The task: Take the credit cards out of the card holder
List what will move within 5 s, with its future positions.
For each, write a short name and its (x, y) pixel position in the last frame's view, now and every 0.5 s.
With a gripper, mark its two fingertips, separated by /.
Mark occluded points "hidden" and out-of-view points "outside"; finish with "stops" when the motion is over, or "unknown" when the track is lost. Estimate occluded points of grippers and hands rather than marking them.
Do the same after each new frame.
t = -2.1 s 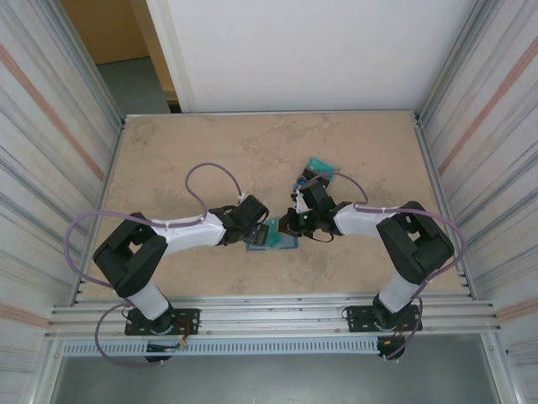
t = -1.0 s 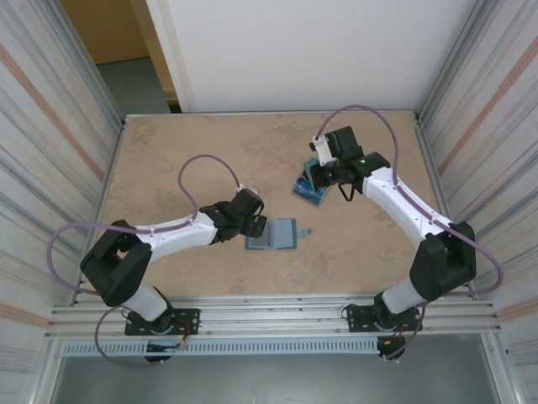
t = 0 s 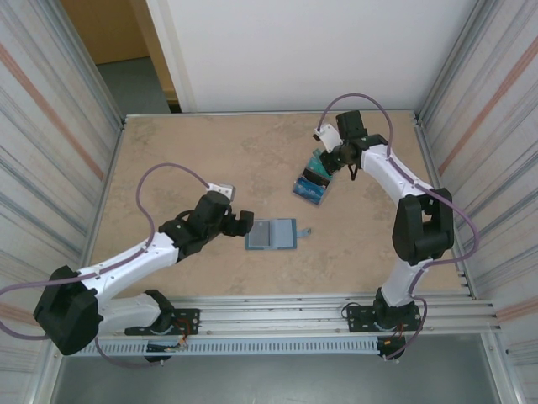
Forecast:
robot's left gripper: (218, 208)/(247, 212) (215, 208)/(245, 211) (213, 207)/(243, 209) (214, 207)/(243, 209) (214, 207)/(243, 209) (202, 211)/(231, 209) (186, 220)/(214, 212) (182, 224)/(210, 214) stops
robot's right gripper: (324, 158)/(324, 158) (323, 157)/(324, 157) (322, 163)/(322, 162) (320, 163)/(323, 160) (318, 160)/(322, 157) (300, 175)/(315, 171) (260, 217)/(279, 210) (248, 235)/(266, 228) (248, 239)/(266, 232) (248, 240)/(265, 233) (250, 238)/(260, 235)

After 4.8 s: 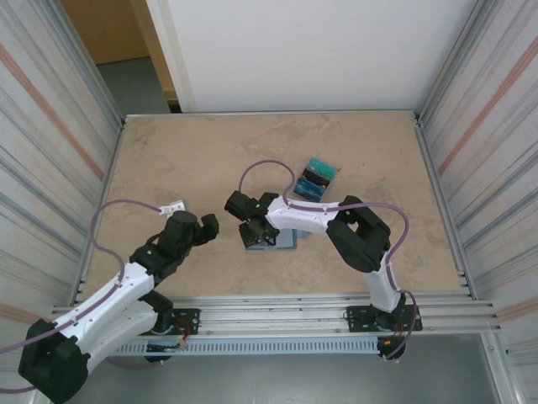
robot's left gripper: (182, 227)/(209, 216) (182, 224)/(210, 214) (182, 223)/(210, 213) (184, 221)/(212, 212) (199, 220)/(228, 215) (215, 221)/(243, 221) (223, 225)/(251, 227) stops
robot's right gripper: (249, 239)/(263, 234) (253, 237)/(262, 234) (258, 234)/(269, 231) (276, 229)/(287, 226) (286, 231)/(297, 229) (286, 225)/(294, 225) (273, 228)/(279, 228) (269, 230)/(274, 230) (266, 232)/(271, 232) stops

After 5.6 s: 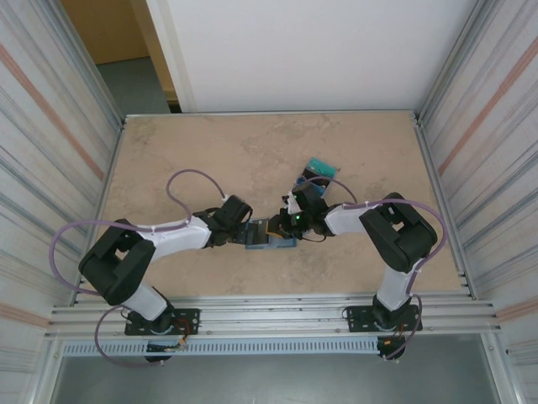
black credit card: (260, 231) (261, 230) (261, 229) (263, 229) (265, 228) (269, 229) (271, 231) (271, 231) (273, 231) stops
robot's left gripper: (223, 226)/(251, 229) (224, 226)/(252, 229) (224, 225)/(252, 229) (224, 225)/(252, 228) (224, 225)/(252, 229) (224, 225)/(252, 228) (232, 221)/(260, 226) (235, 223)/(263, 229) (235, 223)/(263, 229) (237, 223)/(265, 230) (242, 219)/(270, 227)
robot's right gripper: (265, 230)/(267, 231) (267, 229)/(268, 230) (268, 226)/(270, 228) (269, 226)/(270, 227) (273, 226)/(274, 227) (277, 228)/(277, 229) (277, 230)/(278, 230) (277, 230)/(278, 230) (281, 228)/(281, 229) stops

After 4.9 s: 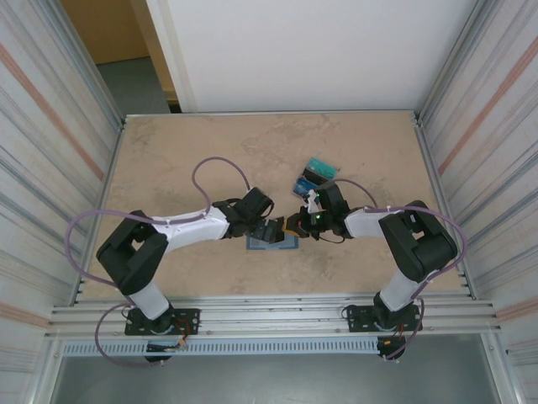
black credit card: (276, 230) (276, 230) (280, 229) (289, 215) (300, 193) (309, 174) (313, 170) (314, 174) stops
robot's left gripper: (243, 217)/(270, 226) (242, 222)/(269, 231) (242, 222)/(268, 231) (239, 221)/(266, 230) (239, 220)/(267, 228) (237, 220)/(265, 228) (228, 218)/(257, 225) (225, 218)/(254, 224) (223, 217)/(252, 222) (223, 218)/(252, 222) (212, 219)/(241, 218)
robot's right gripper: (283, 228)/(283, 228) (280, 227)/(282, 229) (278, 231)/(279, 231) (291, 223)/(291, 223) (299, 204)/(299, 204) (314, 172)/(315, 172) (316, 168)/(316, 168) (315, 171)/(316, 170) (316, 176)/(317, 175) (314, 177)/(320, 171) (303, 173)/(315, 169)

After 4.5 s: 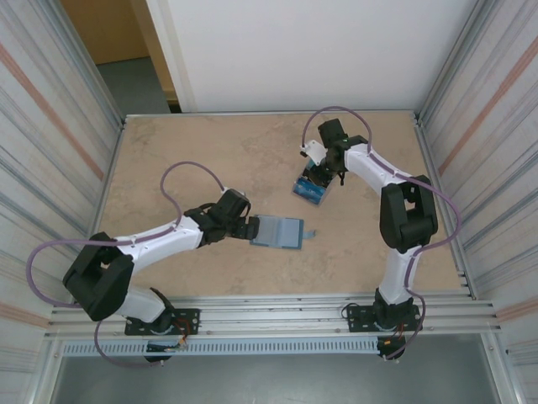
blue card holder: (277, 232) (277, 232) (277, 232) (277, 232) (277, 232) (276, 234) (272, 239) stops
robot's left gripper: (224, 218)/(252, 222) (212, 218)/(241, 218) (189, 228)/(217, 219) (189, 230)/(216, 220) (189, 230)/(217, 220) (190, 229)/(217, 219) (189, 226)/(216, 216) (189, 226)/(216, 216) (193, 226)/(221, 219) (210, 226)/(239, 224) (221, 231)/(250, 232)
robot's right gripper: (314, 177)/(320, 171) (304, 172)/(315, 168) (266, 220)/(284, 215) (250, 233)/(268, 228) (253, 236)/(269, 230) (260, 235)/(267, 232) (252, 248)/(256, 245) (258, 244)/(266, 240) (274, 232)/(283, 229) (292, 231)/(300, 228) (292, 225)/(297, 224)

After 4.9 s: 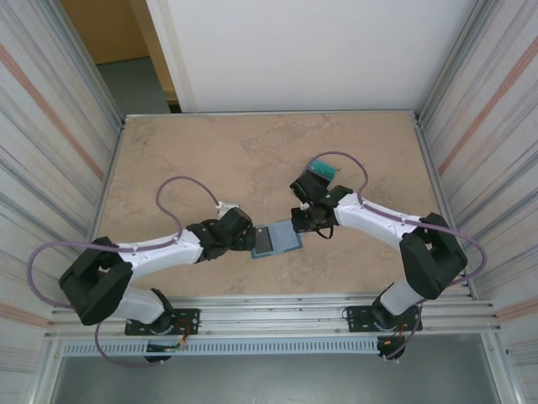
robot's left gripper: (220, 230)/(249, 231) (222, 232)/(251, 234) (222, 234)/(251, 236) (222, 234)/(251, 236) (222, 234)/(251, 236) (221, 234)/(250, 236) (222, 234)/(250, 236) (221, 233)/(250, 235) (219, 227)/(248, 229) (226, 217)/(256, 220) (228, 225)/(257, 229)
robot's right gripper: (296, 225)/(300, 225) (282, 226)/(286, 227) (273, 232)/(278, 233) (269, 235)/(273, 235) (269, 237)/(273, 237) (268, 236)/(269, 237) (270, 236)/(270, 236) (276, 233)/(276, 233) stops

